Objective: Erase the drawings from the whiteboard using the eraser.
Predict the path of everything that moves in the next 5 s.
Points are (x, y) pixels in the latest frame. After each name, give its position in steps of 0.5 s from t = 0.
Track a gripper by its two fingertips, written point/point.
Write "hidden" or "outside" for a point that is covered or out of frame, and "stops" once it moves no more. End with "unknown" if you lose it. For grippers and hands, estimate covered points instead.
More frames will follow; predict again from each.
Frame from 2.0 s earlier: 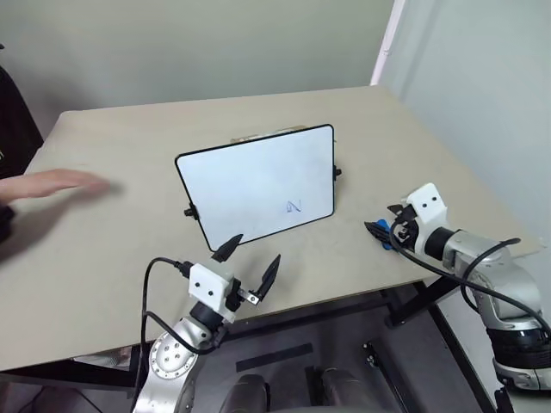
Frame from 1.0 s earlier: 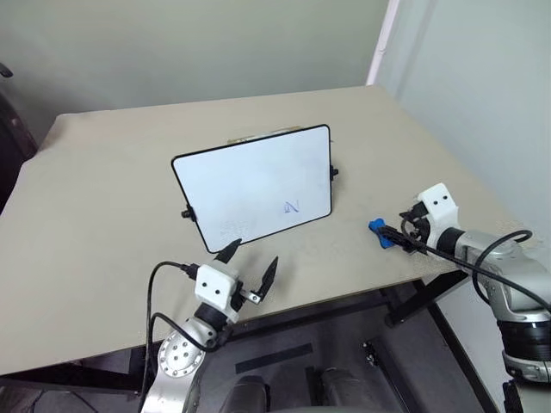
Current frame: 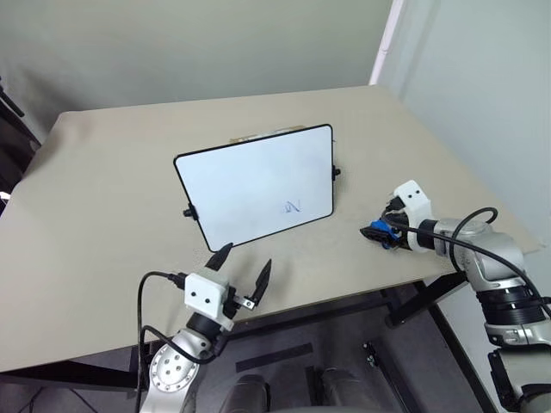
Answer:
blue eraser: (384, 233) (384, 233) (385, 234) (385, 234) (384, 234) (383, 233) (384, 233) (383, 233) (391, 228) (343, 207) (298, 206)
right gripper: (360, 230)/(382, 218) (360, 228)/(379, 219) (363, 230)/(373, 224) (367, 228)/(375, 223) (377, 226)/(384, 222) (375, 230)/(386, 224) (375, 228)/(385, 225) (372, 235)/(392, 227) (384, 228)/(392, 225) (337, 207)/(345, 203) (291, 207)/(300, 202)

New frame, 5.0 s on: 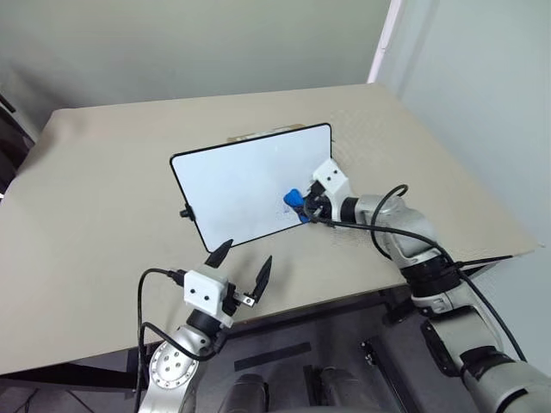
blue eraser: (298, 206) (297, 217) (299, 207) (286, 203) (272, 208) (280, 207) (284, 206) (271, 209) (273, 210) (274, 212) (269, 212)
right gripper: (291, 207)/(300, 202) (292, 219)/(300, 213) (293, 210)/(301, 204) (280, 205)/(288, 200) (266, 210)/(275, 205) (274, 207)/(283, 203) (279, 208)/(287, 203) (267, 212)/(276, 206) (268, 214)/(276, 208) (269, 215)/(277, 209) (264, 215)/(273, 209)

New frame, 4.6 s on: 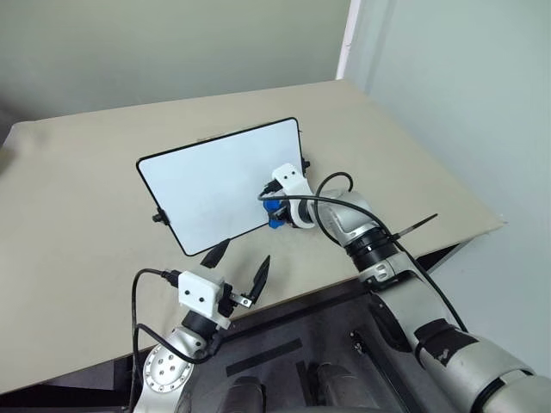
blue eraser: (274, 212) (268, 212) (262, 212) (257, 212) (252, 209) (265, 210) (273, 209) (268, 208) (264, 206) (294, 204) (342, 207)
right gripper: (269, 215)/(277, 209) (263, 215)/(271, 209) (257, 214)/(266, 208) (252, 215)/(261, 209) (247, 213)/(256, 207) (260, 213)/(268, 207) (268, 211)/(276, 206) (262, 210)/(270, 205) (258, 208)/(266, 203) (288, 205)/(297, 200) (336, 211)/(344, 205)

